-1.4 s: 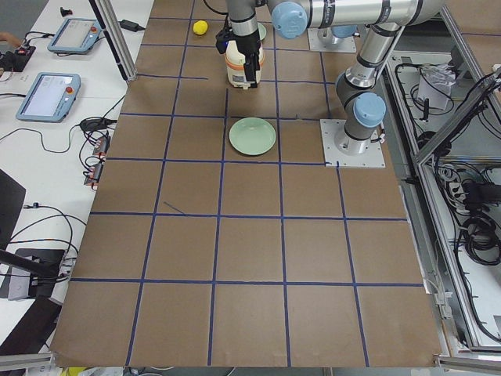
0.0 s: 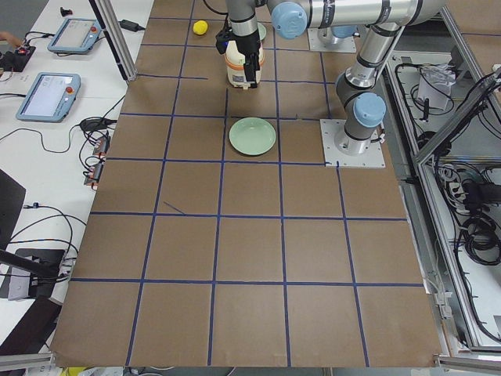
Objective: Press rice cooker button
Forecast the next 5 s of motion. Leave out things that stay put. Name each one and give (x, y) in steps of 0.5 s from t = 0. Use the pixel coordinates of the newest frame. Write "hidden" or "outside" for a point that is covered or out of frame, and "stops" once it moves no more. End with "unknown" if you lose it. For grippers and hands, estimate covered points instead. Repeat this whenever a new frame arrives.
white rice cooker lid: (244, 52) (244, 52) (244, 52) (244, 52) (244, 52) (244, 52) (244, 52) (244, 52) (244, 52) (248, 39) (249, 33)

